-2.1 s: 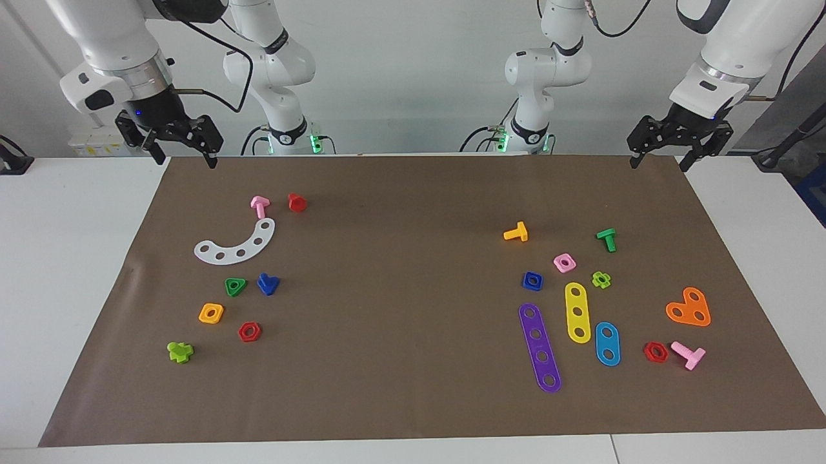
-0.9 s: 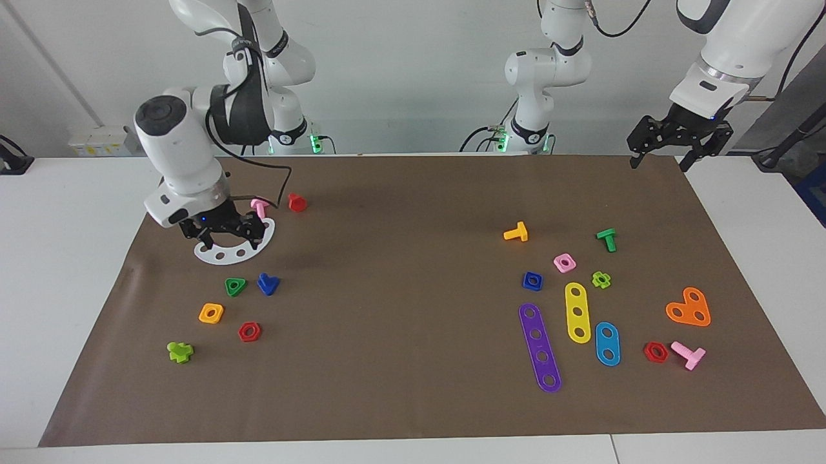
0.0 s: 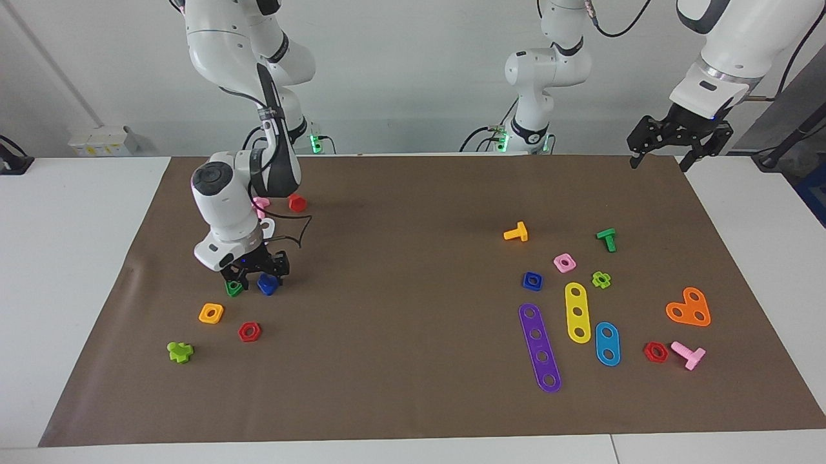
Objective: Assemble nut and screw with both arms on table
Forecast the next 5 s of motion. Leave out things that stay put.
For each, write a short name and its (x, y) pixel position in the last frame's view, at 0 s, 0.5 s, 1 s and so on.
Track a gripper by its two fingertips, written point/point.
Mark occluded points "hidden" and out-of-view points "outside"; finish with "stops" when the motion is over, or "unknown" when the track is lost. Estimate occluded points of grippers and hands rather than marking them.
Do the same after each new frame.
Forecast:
blue screw: (268, 284) (267, 284) (267, 284) (264, 279) (267, 267) (361, 258) (406, 262) (423, 268) stops
robot's left gripper: (637, 164)/(684, 167) (637, 164)/(684, 167) (637, 164)/(684, 167) (637, 164)/(684, 167) (637, 164)/(684, 167) (637, 164)/(684, 167) (637, 164)/(684, 167) (637, 164)/(684, 167) (635, 164)/(682, 167) (629, 176)/(676, 179) (594, 205)/(637, 210)
robot's right gripper: (247, 287)/(279, 283) (254, 288)/(275, 285) (258, 288)/(272, 286) (259, 282)/(267, 281) (259, 269)/(268, 268) (366, 255)/(374, 255) (414, 264)/(422, 264) (421, 271)/(428, 271) (413, 267)/(439, 269) (336, 253)/(375, 260) (218, 220)/(261, 228)

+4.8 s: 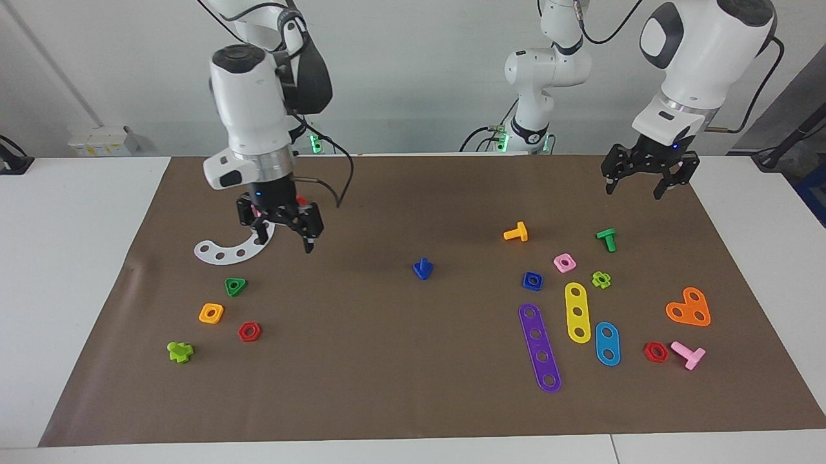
blue square nut: (532, 281) (532, 281) (532, 281) (532, 281) (532, 281) (532, 281) (533, 281) (529, 279) (492, 274) (444, 266) (429, 263)
robot's left gripper: (611, 191)/(656, 195) (575, 218)/(617, 224) (544, 243)/(583, 252) (533, 261)/(570, 270) (521, 279)/(555, 288) (519, 282)/(550, 288) (523, 284)/(544, 288) (526, 284)/(543, 287) (482, 281)/(501, 282) (429, 275)/(447, 274) (420, 273)/(438, 273)
robot's right gripper: (267, 243)/(309, 250) (188, 190)/(230, 196) (144, 173)/(187, 178) (137, 158)/(185, 162) (158, 168)/(205, 172) (162, 167)/(208, 173) stops

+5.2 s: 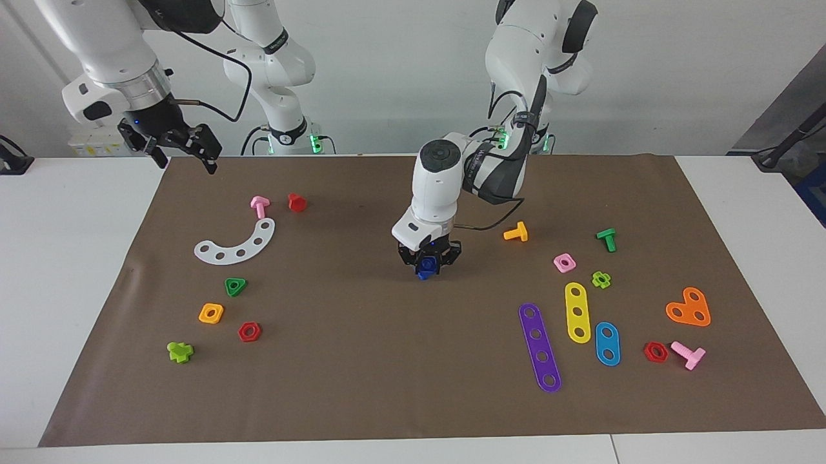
robot's left gripper: (418, 271)/(436, 271) (416, 268)/(434, 268) (419, 265)/(437, 265) (416, 265)/(434, 265) (415, 268)/(433, 267) (413, 269)/(434, 269) (411, 266)/(447, 266) (471, 259)/(511, 259) (557, 243)/(600, 244) (626, 209)/(672, 211) (639, 173)/(687, 177)

